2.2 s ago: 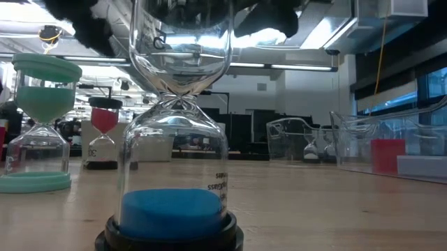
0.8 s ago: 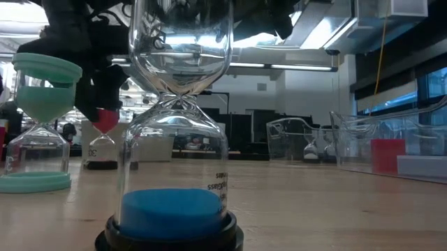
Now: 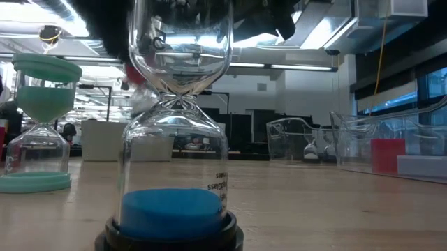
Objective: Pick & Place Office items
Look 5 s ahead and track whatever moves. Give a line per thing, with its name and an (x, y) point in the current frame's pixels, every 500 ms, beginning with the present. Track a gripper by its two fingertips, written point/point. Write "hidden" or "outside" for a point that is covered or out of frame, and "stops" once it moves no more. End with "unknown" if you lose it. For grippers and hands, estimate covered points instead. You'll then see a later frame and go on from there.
red sand hourglass with black caps: (142, 89) hidden hidden hidden hidden hidden hidden hidden hidden hidden (296, 99)
robot's left gripper: (143, 73)/(140, 66) outside outside outside outside outside outside outside outside outside outside
robot's right gripper: (218, 27)/(233, 41) (213, 12)/(228, 20) outside outside outside outside outside outside outside (241, 48)/(251, 56) (300, 95)/(311, 94)

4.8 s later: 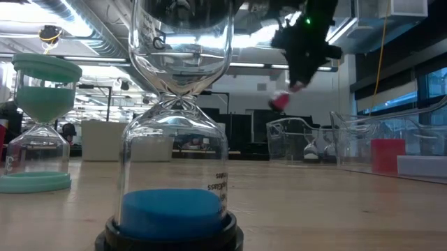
red sand hourglass with black caps: (288, 92) (309, 109) (331, 127) (344, 133) (345, 136) (348, 140) (356, 144) stops
robot's right gripper: (290, 86)/(301, 86) (303, 110)/(315, 109) (324, 123)/(335, 120) (343, 123)/(354, 118) (342, 126)/(352, 123) (342, 126)/(353, 124) (353, 136)/(363, 133) (344, 137)/(358, 132) (310, 102)/(325, 100) (271, 43)/(282, 55) outside

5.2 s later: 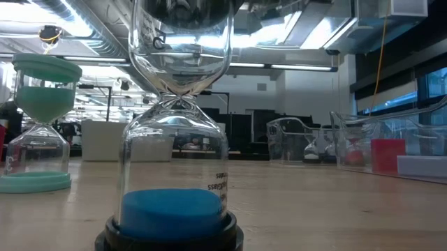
blue sand hourglass with black caps: (176, 117) (176, 117) (176, 117) (176, 117) (176, 117) (171, 112) (224, 66) (272, 67) (287, 107) (285, 130) (287, 137)
robot's left gripper: outside outside outside outside outside outside outside outside (131, 3)/outside stops
robot's right gripper: outside outside/(183, 10) outside/(160, 51) outside/(169, 81) outside/(176, 80) outside/(171, 62) (200, 21)/(215, 45) (267, 44)/(279, 46) (271, 100)/(283, 100) (275, 120)/(288, 120) (276, 126)/(289, 128)

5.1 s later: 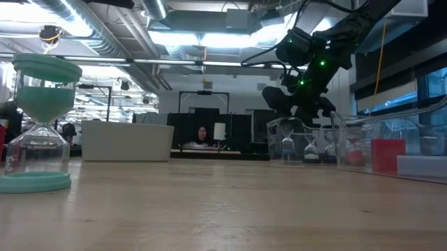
mint green hourglass: (42, 123) (42, 123) (42, 123) (42, 123) (42, 123) (42, 123) (60, 109) (104, 75) (147, 40) hidden hidden
robot's left gripper: (131, 5)/outside (131, 5)/outside (131, 5)/outside (129, 6)/outside (78, 33)/outside (65, 72)/outside (94, 97)/(31, 96) (93, 93)/(40, 87) (127, 47)/(104, 39) outside outside
robot's right gripper: (276, 126)/(289, 128) (275, 126)/(290, 128) (272, 123)/(291, 125) (263, 72)/(278, 87) (263, 55)/(274, 75) (264, 54)/(275, 73) (264, 54)/(275, 73) (264, 54)/(276, 74) (262, 51)/(274, 71) outside/(252, 25) outside

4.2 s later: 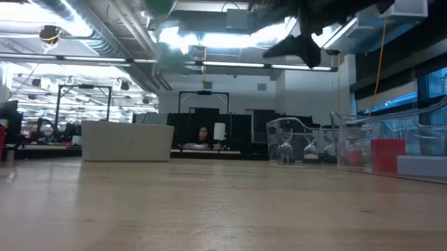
mint green hourglass: (165, 27) hidden hidden hidden hidden hidden hidden hidden hidden hidden (254, 36)
robot's right gripper: (254, 32)/(264, 57) outside outside outside outside outside outside outside outside outside outside

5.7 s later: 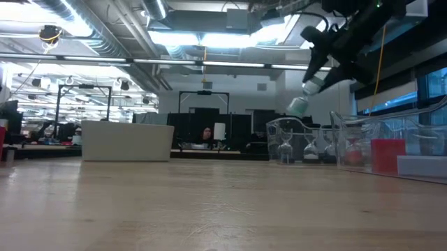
mint green hourglass: (306, 96) (323, 114) (327, 129) (330, 138) (330, 138) (329, 143) (325, 143) stops
robot's left gripper: outside outside outside (199, 14)/(204, 12) (196, 16)/(201, 15) (196, 16)/(200, 16) outside (82, 0)/outside outside (20, 52)/outside (24, 47)/outside
robot's right gripper: (303, 82)/(315, 91) (318, 101)/(332, 107) (319, 123)/(334, 125) (320, 125)/(335, 128) (320, 125)/(335, 129) (318, 125)/(333, 128) (298, 95)/(312, 101) (271, 49)/(282, 62) (269, 40)/(279, 54) stops

